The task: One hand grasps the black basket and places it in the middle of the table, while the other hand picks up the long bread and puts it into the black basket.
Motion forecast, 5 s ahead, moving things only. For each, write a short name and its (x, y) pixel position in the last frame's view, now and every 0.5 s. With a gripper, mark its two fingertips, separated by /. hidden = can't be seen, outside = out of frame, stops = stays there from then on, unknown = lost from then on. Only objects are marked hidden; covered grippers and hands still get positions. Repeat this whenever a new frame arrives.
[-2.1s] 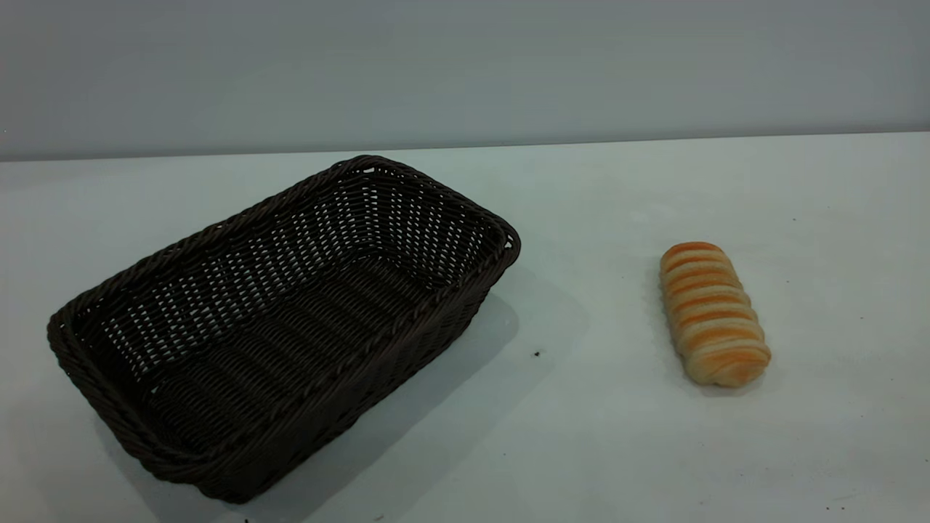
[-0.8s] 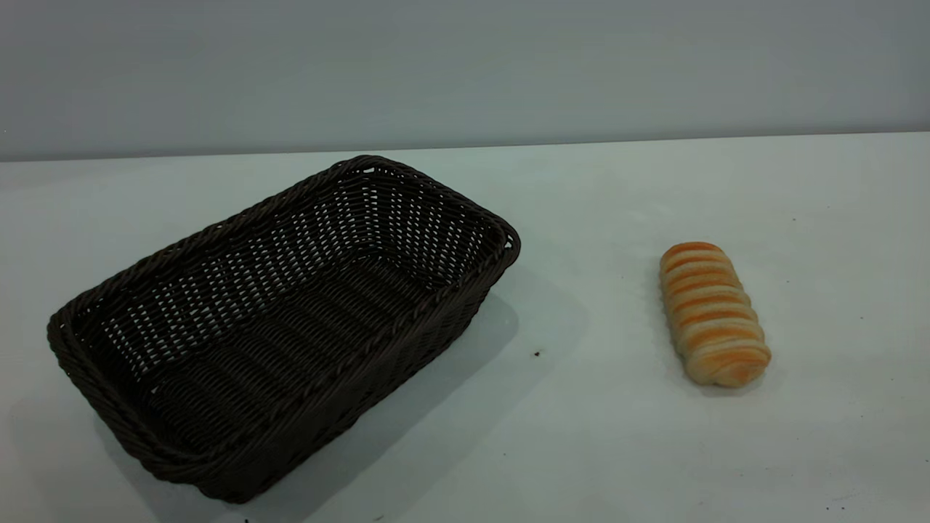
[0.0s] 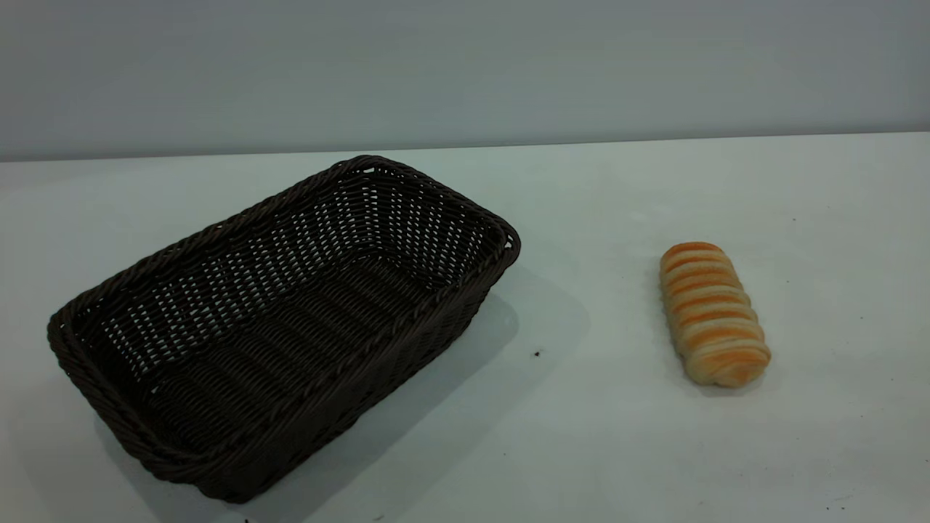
black wicker basket: (285, 325) (285, 325) (285, 325) (285, 325) (285, 325) (285, 326) (284, 329) (274, 323) (291, 265) (355, 242) (388, 283)
robot's left gripper: outside outside outside outside/(48, 272) (32, 369)/(104, 323) (50, 399)/(118, 352) (65, 437)/(125, 397) (88, 410)/(105, 399) (88, 252)/(107, 247) (224, 202)/(238, 197) (246, 294)/(260, 289)

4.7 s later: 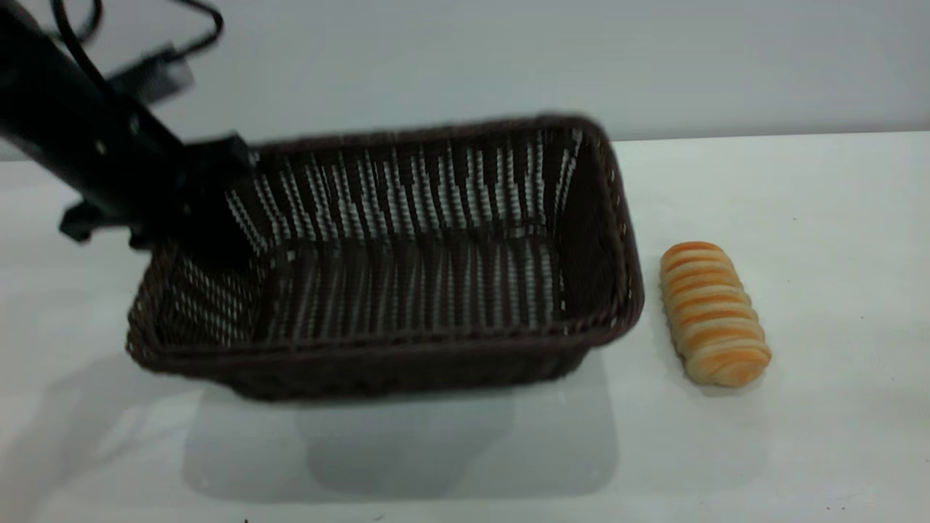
black wicker basket: (394, 263) (384, 299) (375, 330) (376, 329) stops
long striped bread: (713, 315) (713, 315) (713, 315) (713, 315) (713, 315) (713, 315) (713, 315) (713, 315) (713, 316) (718, 290) (626, 191)
robot's left gripper: (237, 261)/(250, 256) (233, 303)/(247, 298) (220, 321)/(249, 312) (200, 294)/(261, 274) (128, 170)/(193, 155) outside outside stops
robot's right gripper: outside outside outside outside outside outside (855, 79)/(902, 90) (790, 231)/(832, 238) (723, 321)/(760, 324) (724, 355)/(733, 356) (735, 70)/(738, 70)

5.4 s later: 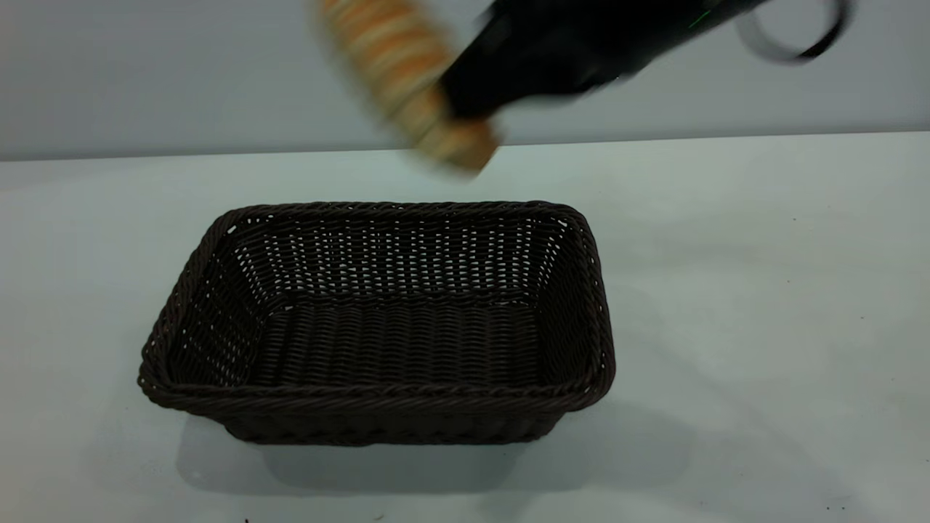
long striped bread: (404, 71) (359, 306) (369, 318) (379, 329) (389, 341) stops
robot's right gripper: (442, 114)/(445, 114) (400, 322)/(402, 320) (382, 293)/(425, 262) outside outside outside outside outside outside outside outside

